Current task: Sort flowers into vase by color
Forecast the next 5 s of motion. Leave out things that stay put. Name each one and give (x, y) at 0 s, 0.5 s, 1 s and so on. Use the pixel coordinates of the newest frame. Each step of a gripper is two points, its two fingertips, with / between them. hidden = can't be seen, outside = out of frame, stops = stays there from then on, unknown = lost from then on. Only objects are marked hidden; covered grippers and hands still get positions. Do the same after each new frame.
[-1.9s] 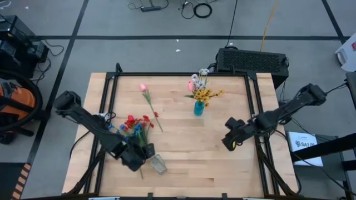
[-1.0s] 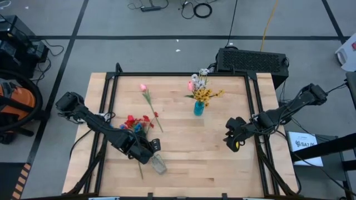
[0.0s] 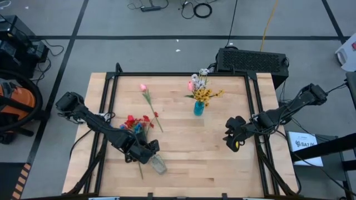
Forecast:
clear glass vase: (158, 164) (158, 164) (158, 164) (160, 164) (160, 163) (162, 160) (163, 156) (165, 152) (166, 146) (164, 134) (162, 124)
blue flower sprig: (135, 137) (135, 137) (135, 137) (138, 136) (140, 134) (142, 130) (143, 125) (143, 120) (144, 113) (148, 101) (147, 92)
red flower sprig: (145, 132) (145, 132) (145, 132) (145, 131) (146, 129) (148, 126) (150, 121) (152, 116) (154, 108) (162, 95) (169, 86)
red tulip: (140, 135) (140, 135) (140, 135) (141, 135) (141, 134) (143, 131) (146, 126) (150, 120) (154, 112) (161, 96) (168, 84)
robot's left gripper: (146, 156)/(156, 153) (146, 156)/(156, 153) (149, 155)/(158, 152) (152, 155)/(158, 153) (154, 152)/(161, 150) (152, 149)/(160, 148) (153, 147)/(160, 146) (160, 138)/(167, 138) (160, 132)/(166, 132) (161, 122)/(167, 126) (160, 112)/(167, 116)
robot's right gripper: (223, 139)/(225, 134) (223, 139)/(225, 133) (223, 138)/(225, 133) (223, 138)/(225, 132) (223, 138)/(225, 132) (219, 138)/(222, 133) (212, 140)/(214, 135) (212, 139)/(214, 134) (211, 138)/(214, 133) (210, 134)/(212, 129) (208, 128)/(212, 124)

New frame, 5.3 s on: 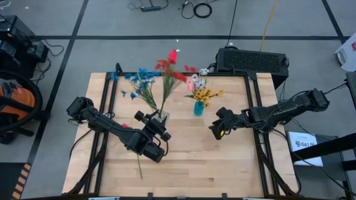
clear glass vase: (162, 120) (161, 123) (160, 135) (164, 145) (171, 152) (175, 158) (177, 161) stops
blue flower sprig: (144, 91) (144, 93) (149, 105) (164, 116) (184, 124) (187, 130) (184, 129) (179, 131) (178, 132) (189, 134) (196, 135)
red flower sprig: (171, 82) (184, 98) (185, 113) (191, 129) (201, 143) (203, 149) (203, 147) (202, 146) (202, 147) (207, 146) (206, 147)
red tulip: (169, 78) (187, 95) (188, 111) (194, 126) (205, 138) (207, 142) (208, 141) (208, 140) (208, 142) (212, 140) (213, 140)
robot's left gripper: (160, 109)/(166, 114) (159, 109)/(167, 114) (159, 126)/(164, 132) (165, 139)/(169, 146) (177, 144)/(178, 152) (182, 154)/(184, 162) stops
robot's right gripper: (209, 128)/(212, 124) (211, 129)/(214, 125) (211, 129)/(214, 125) (211, 128)/(214, 125) (212, 133)/(215, 129) (212, 133)/(215, 129) (221, 135)/(225, 132) (221, 135)/(224, 132) (220, 135)/(224, 132) (236, 130)/(237, 130) (229, 130)/(229, 130)

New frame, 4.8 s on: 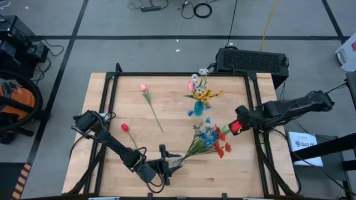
clear glass vase: (176, 163) (177, 163) (177, 163) (177, 163) (177, 162) (178, 161) (179, 160) (180, 159) (181, 157) stops
blue flower sprig: (200, 137) (189, 132) (187, 129) (186, 128) (185, 126) (185, 125) (185, 124) (186, 123) (187, 120) (188, 121) (187, 124)
red flower sprig: (211, 144) (197, 150) (196, 149) (196, 149) (196, 147) (196, 146) (195, 145) (195, 144) (196, 142) (195, 138) (195, 139)
red tulip: (217, 138) (208, 142) (207, 142) (210, 142) (210, 140) (210, 138) (210, 137) (210, 135) (216, 138) (213, 131) (211, 130)
robot's left gripper: (181, 156)/(182, 166) (181, 155)/(183, 164) (181, 155)/(182, 163) (181, 155)/(182, 163) (180, 153)/(182, 161) (180, 153)/(182, 161) (180, 153)/(182, 161) (183, 149)/(185, 158) (184, 148)/(186, 156) (185, 150)/(187, 158) (186, 150)/(188, 159)
robot's right gripper: (234, 128)/(234, 128) (224, 139)/(224, 139) (226, 134)/(226, 134) (248, 134)/(248, 134) (245, 170)/(245, 170) (212, 168)/(212, 168) (194, 164)/(197, 159) (183, 161)/(188, 153) (187, 158)/(191, 150) (183, 150)/(188, 142) (180, 147)/(181, 143)

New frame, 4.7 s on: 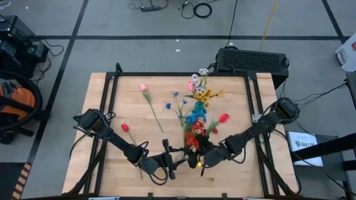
clear glass vase: (183, 158) (185, 156) (186, 154) (188, 151) (188, 151) (188, 151) (188, 152) (188, 152) (188, 153) (190, 154) (191, 155)
blue flower sprig: (188, 121) (186, 126) (184, 130) (182, 135) (182, 134) (182, 135) (182, 136) (181, 137) (179, 137) (171, 136) (171, 137)
red flower sprig: (194, 137) (196, 140) (198, 142) (200, 144) (200, 143) (200, 144) (199, 145) (198, 146) (194, 149) (189, 148) (190, 150)
red tulip: (211, 129) (211, 131) (211, 133) (211, 134) (211, 133) (210, 134) (208, 136) (205, 138) (203, 142) (202, 144) (204, 148)
robot's left gripper: (185, 150)/(187, 159) (186, 149)/(188, 157) (191, 149)/(192, 158) (195, 144)/(195, 152) (194, 143)/(195, 151) (194, 141)/(195, 153) (185, 140)/(187, 153) (171, 138)/(173, 151) (170, 141)/(171, 154) stops
robot's right gripper: (180, 148)/(185, 140) (180, 145)/(181, 145) (183, 148)/(183, 148) (187, 142)/(187, 142) (187, 142)/(187, 142) (187, 143)/(187, 143) (187, 142)/(187, 142) (185, 145)/(185, 145) (184, 148)/(185, 145) (182, 153)/(184, 145) (186, 155)/(188, 147)

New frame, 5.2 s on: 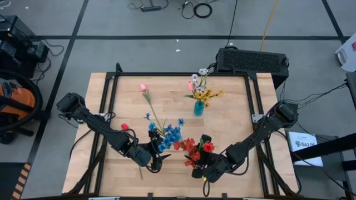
clear glass vase: (191, 155) (192, 156) (195, 159) (197, 162) stops
blue flower sprig: (171, 137) (173, 135) (181, 133) (185, 137) (189, 134) (190, 134) (190, 134) (190, 134) (190, 134) (194, 133) (197, 131)
red flower sprig: (190, 151) (194, 150) (196, 153) (197, 161) (198, 159) (199, 159) (199, 159) (199, 159) (199, 159) (199, 157) (200, 155)
red tulip: (203, 148) (208, 147) (209, 147) (208, 150) (208, 148) (209, 147) stops
robot's left gripper: (170, 141)/(171, 154) (170, 141)/(171, 154) (169, 141)/(171, 154) (169, 141)/(170, 154) (169, 141)/(170, 154) (174, 143)/(175, 157) (188, 154)/(190, 168) (192, 168)/(196, 182) (194, 162)/(198, 174) (197, 157)/(201, 169) (198, 157)/(200, 165)
robot's right gripper: (185, 155)/(187, 148) (191, 156)/(193, 149) (193, 160)/(195, 153) (198, 169)/(197, 161) (197, 168)/(197, 160) (199, 167)/(198, 159) stops

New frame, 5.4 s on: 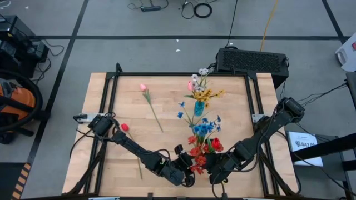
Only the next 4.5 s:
blue flower sprig: (200, 130) (199, 128) (198, 127) (194, 124) (192, 122) (192, 121) (195, 122) (196, 122) (205, 125) (213, 126)
red flower sprig: (200, 154) (202, 149) (203, 144) (205, 144) (202, 142) (203, 141) (205, 143) (205, 143) (207, 151) (211, 151)
red tulip: (211, 147) (216, 144) (222, 142) (216, 146) (210, 143) (211, 143) (212, 145) (212, 145) (210, 161) (211, 163)
robot's right gripper: (201, 166)/(200, 158) (205, 165)/(205, 157) (211, 164)/(211, 156) (215, 176)/(213, 168) (221, 170)/(220, 164) (233, 174)/(232, 170) (234, 176)/(233, 171) (232, 175)/(232, 171) stops

